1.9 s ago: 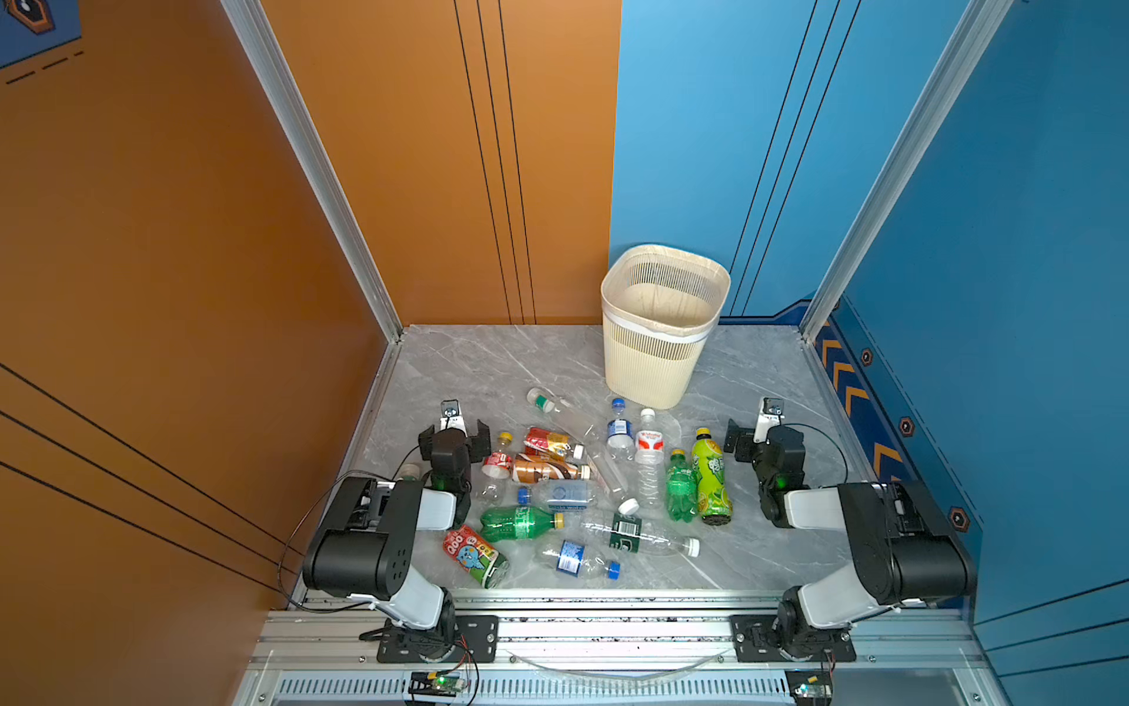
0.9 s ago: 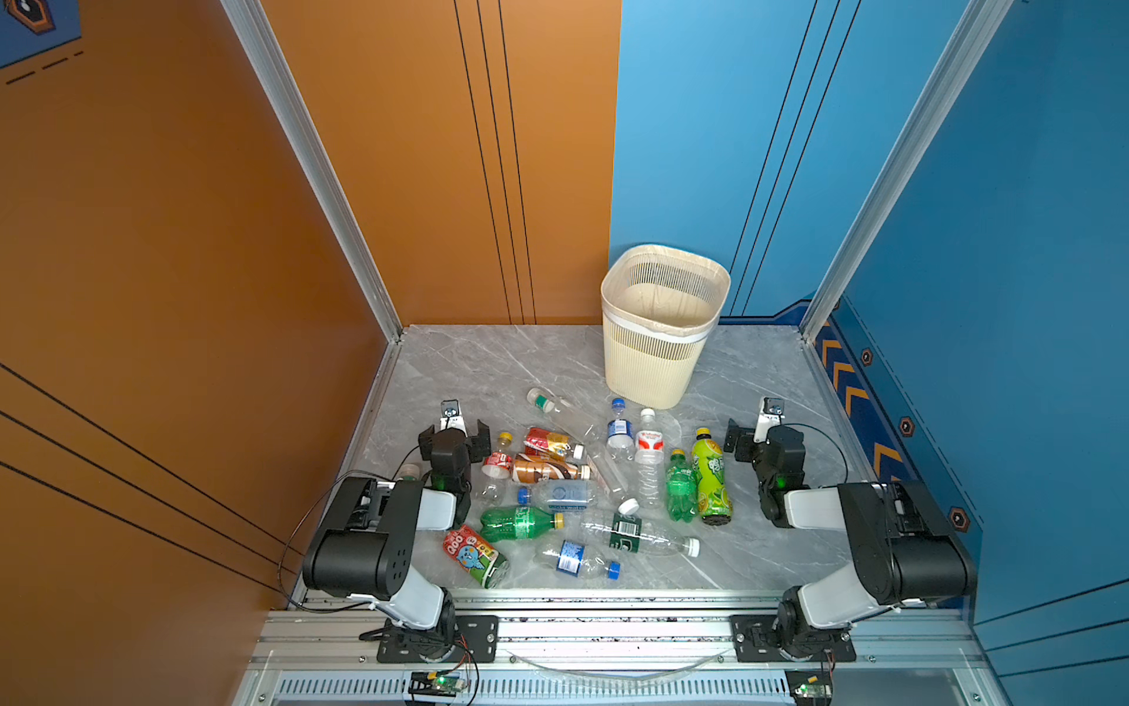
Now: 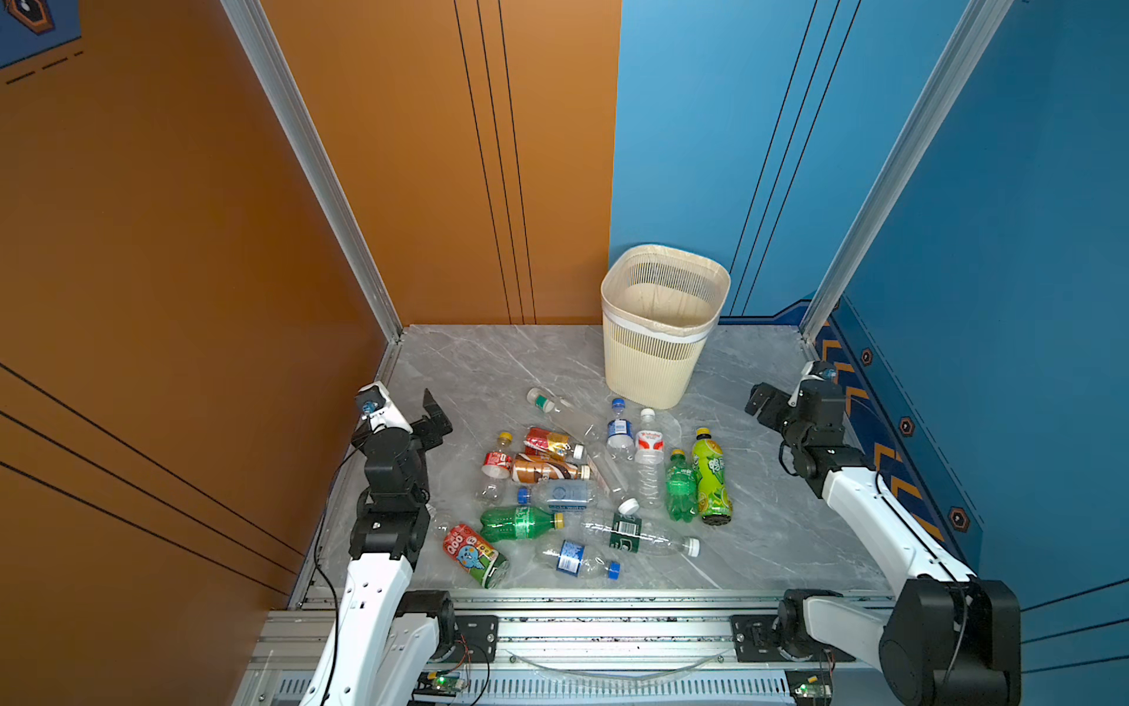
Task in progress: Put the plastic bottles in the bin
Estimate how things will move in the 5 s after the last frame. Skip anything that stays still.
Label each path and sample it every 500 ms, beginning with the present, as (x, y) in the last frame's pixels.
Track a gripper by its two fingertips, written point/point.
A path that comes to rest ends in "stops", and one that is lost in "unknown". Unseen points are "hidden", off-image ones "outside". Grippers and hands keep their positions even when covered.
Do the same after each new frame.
yellow-green bottle: (711, 478) (711, 478) (711, 478) (716, 475) (728, 460) (752, 362) (722, 261) (694, 250) (676, 277) hidden hidden
robot's left gripper: (380, 413)/(429, 393) (397, 428)/(445, 412) (398, 428)/(447, 413) (399, 428)/(448, 413) (401, 428)/(449, 413) (401, 429)/(449, 414) (401, 429)/(450, 414) (403, 431)/(451, 417) stops
robot's right gripper: (754, 389)/(795, 408) (708, 459)/(751, 470) (704, 477)/(745, 488) (703, 480)/(738, 489) (711, 473)/(736, 479) (738, 379)/(763, 386) (708, 254)/(732, 257) (679, 270)/(700, 266) (672, 284)/(692, 277) (665, 268)/(711, 255) (719, 355)/(769, 360)

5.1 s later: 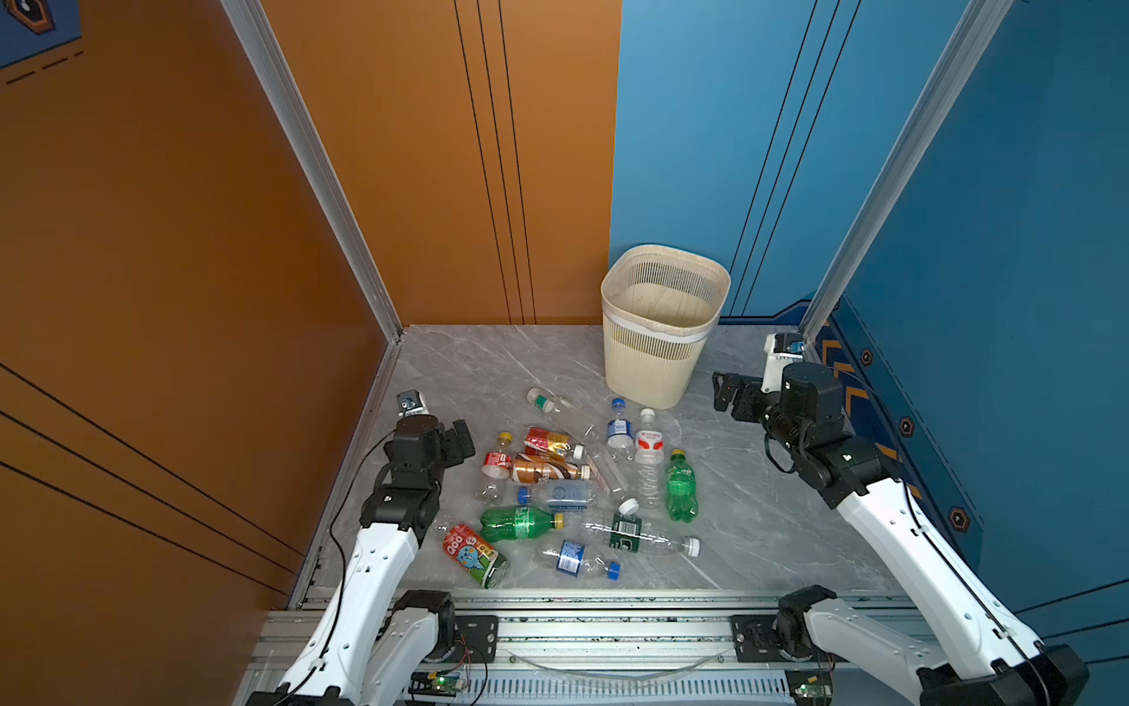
bottle with red and green label: (471, 551) (471, 551) (471, 551) (470, 550) (466, 544) (475, 490) (518, 376) (607, 271) (651, 266) (663, 298) (670, 320)
robot's left gripper: (413, 437)/(460, 424) (421, 498)/(461, 468) (434, 550)/(471, 515) (447, 570)/(479, 537) (461, 557)/(479, 534) (463, 500)/(477, 478) (524, 375)/(541, 359) (612, 277)/(629, 265) (654, 276)/(668, 264) (650, 286)/(673, 266) (638, 283)/(672, 256)
robot's right gripper: (715, 375)/(763, 381) (709, 385)/(756, 395) (708, 387)/(754, 398) (711, 387)/(757, 398) (713, 387)/(759, 398) (714, 386)/(760, 398) (723, 385)/(769, 399) (729, 396)/(774, 411) (732, 396)/(777, 412) stops

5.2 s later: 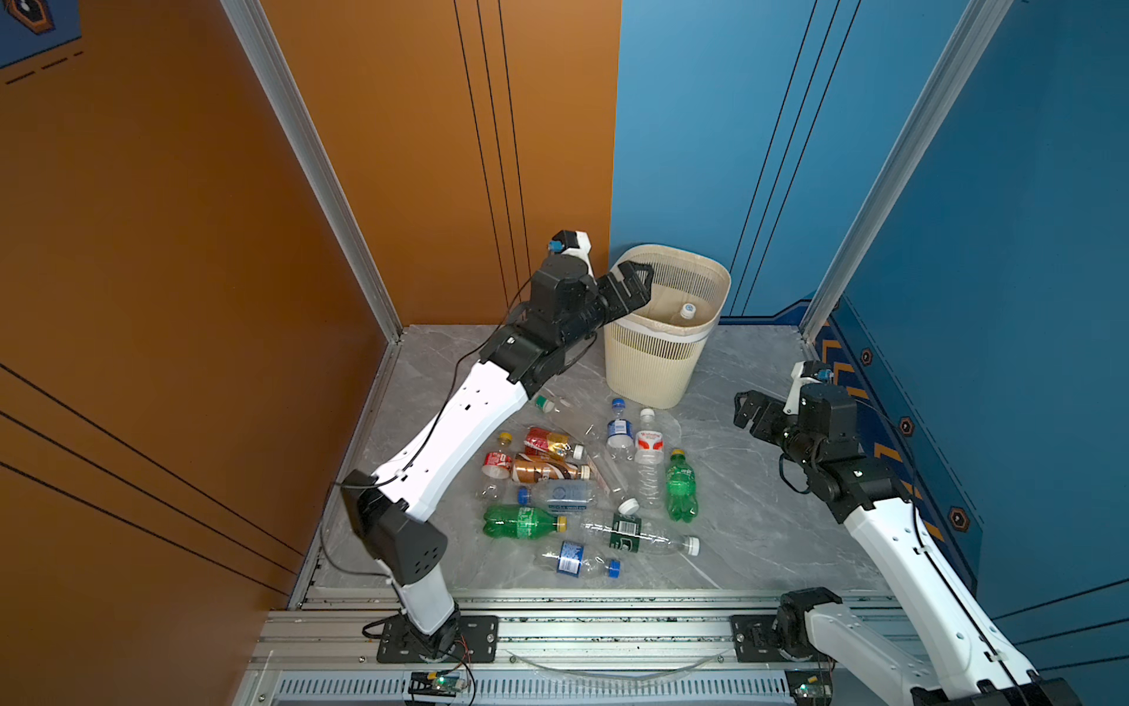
clear bottle with dark green label: (637, 535) (637, 535) (637, 535) (637, 535) (636, 534) (635, 530) (633, 517) (645, 437) (669, 314) (670, 259) (662, 262)
robot's left gripper: (612, 291)/(652, 270) (503, 461)/(543, 443) (490, 467)/(528, 444) (480, 468)/(517, 443) (478, 468)/(514, 441) (476, 467)/(511, 440) (476, 470)/(510, 442) (475, 473)/(509, 445) (472, 473)/(504, 443) stops
robot's right gripper: (737, 397)/(782, 414) (696, 426)/(740, 431) (650, 509)/(688, 489) (631, 548)/(659, 517) (626, 547)/(653, 517) (620, 537)/(642, 512) (621, 529)/(638, 508) (629, 460)/(651, 445) (657, 321)/(683, 313) (661, 260)/(687, 250) (652, 269)/(675, 256)

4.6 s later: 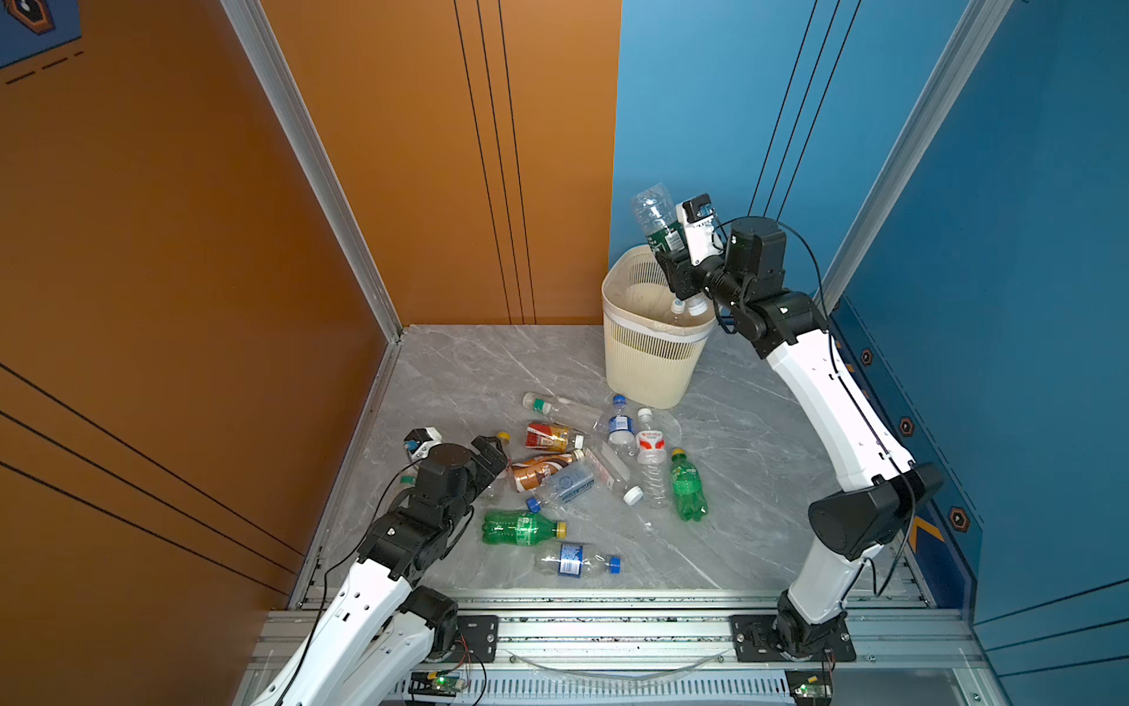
clear bottle with dark green label: (670, 245) (659, 268) (652, 295) (646, 316) stops
robot's left gripper: (466, 472)/(497, 440) (466, 472)/(496, 441) (466, 473)/(496, 441) (464, 473)/(495, 441) (461, 480)/(495, 450) (423, 491)/(466, 463) (387, 507)/(431, 478) (385, 519)/(425, 492) (405, 514)/(435, 493) (420, 486)/(442, 469) (471, 375)/(497, 368)
robot's right gripper: (659, 255)/(685, 243) (650, 277)/(671, 263) (644, 279)/(685, 256) (689, 354)/(734, 347) (685, 398)/(727, 399) (685, 406)/(726, 410) (691, 412)/(731, 418) (699, 412)/(739, 420) stops

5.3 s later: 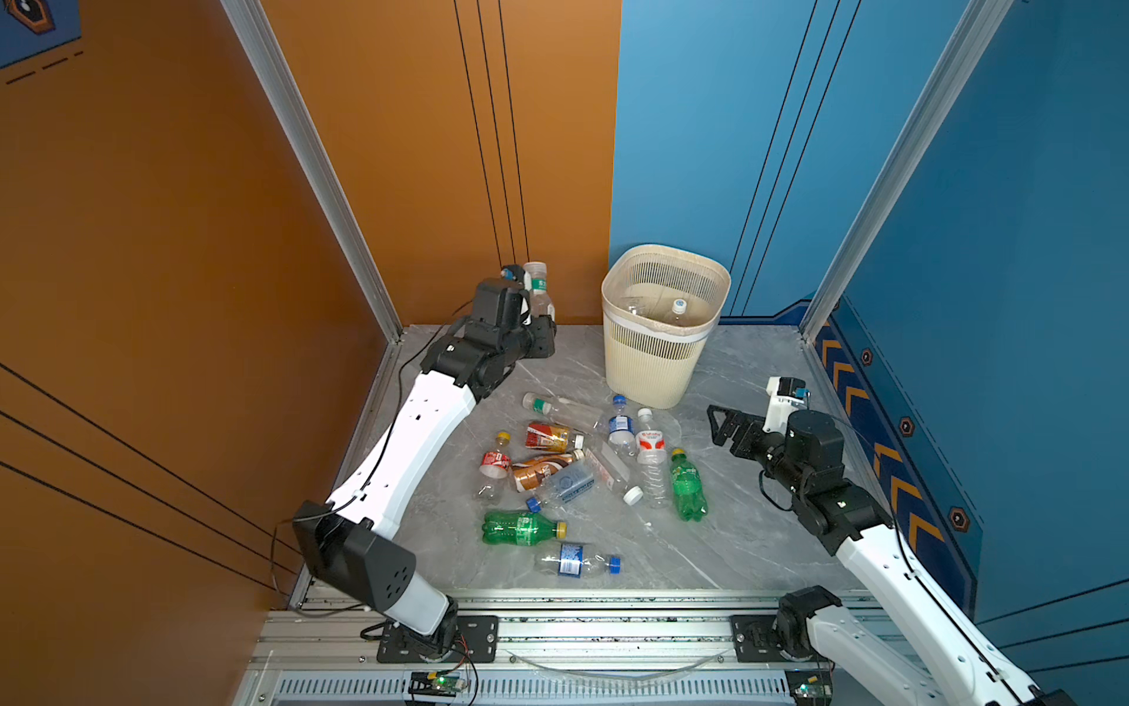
clear square bottle with green neck: (538, 307) (607, 259) (639, 276) (661, 312) hidden hidden hidden hidden hidden hidden hidden
robot's left gripper: (528, 327)/(554, 326) (604, 269)/(629, 272) (617, 275)/(640, 277) (604, 269)/(645, 268) (527, 351)/(572, 349) (469, 426)/(513, 415) (449, 455)/(491, 438) (442, 458)/(484, 439) stops
robot's right gripper: (710, 408)/(749, 418) (715, 414)/(754, 425) (717, 416)/(756, 428) (718, 416)/(757, 428) (702, 418)/(741, 430) (640, 407)/(682, 402) (581, 424)/(611, 406) (570, 423)/(598, 402) (566, 422)/(590, 401) (567, 413)/(582, 399) (565, 395)/(580, 382)

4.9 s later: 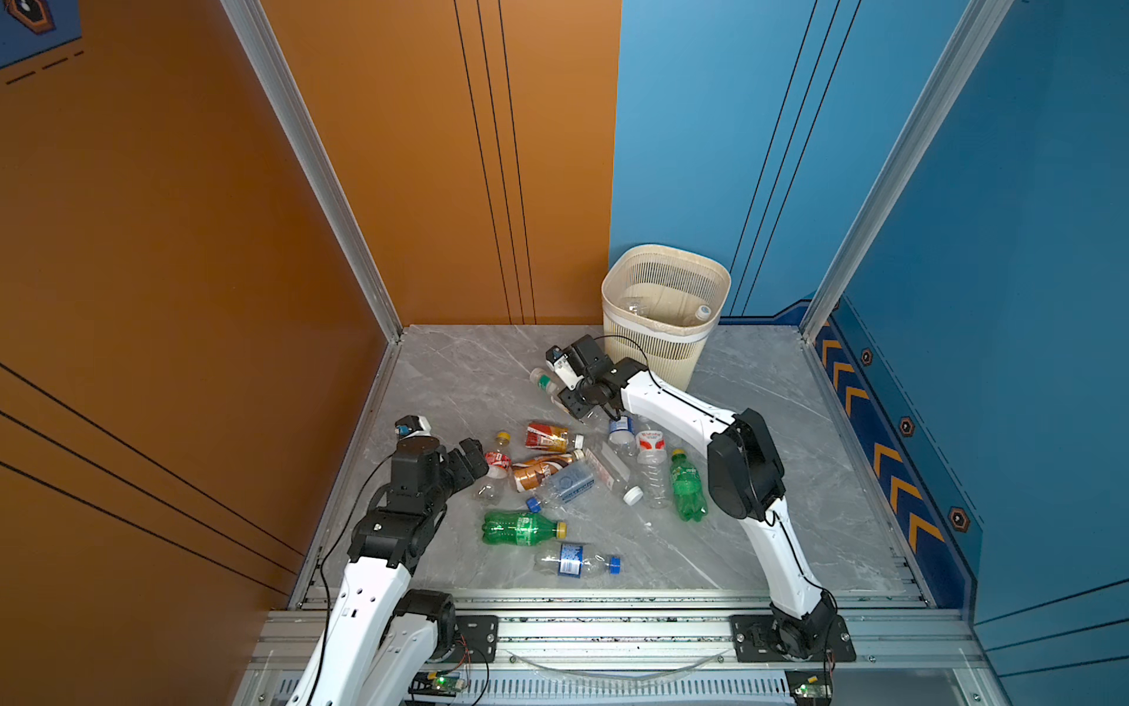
clear bottle with green neck: (566, 399) (566, 390) (532, 370) (506, 358) (505, 358) (505, 358) (505, 358) (499, 360) (519, 312) (616, 243) (656, 252)
small water bottle with blue label: (621, 427) (621, 427) (619, 413) (610, 406) (598, 407) stops
robot's left gripper: (438, 465)/(479, 444) (437, 468)/(478, 446) (438, 468)/(478, 445) (434, 451)/(475, 430) (447, 353)/(489, 355) (482, 342)/(514, 360) (478, 353)/(508, 372) (485, 370)/(505, 380) (501, 333)/(520, 339) (599, 260)/(621, 261) (654, 287)/(672, 284)
robot's right gripper: (565, 402)/(580, 389) (569, 392)/(585, 381) (571, 356)/(589, 345) (566, 357)/(605, 340) (636, 366)/(680, 356) (679, 394)/(723, 396) (682, 396)/(726, 401) (683, 395)/(726, 401) (694, 397)/(738, 404) (720, 409)/(763, 418) (739, 419)/(783, 429)

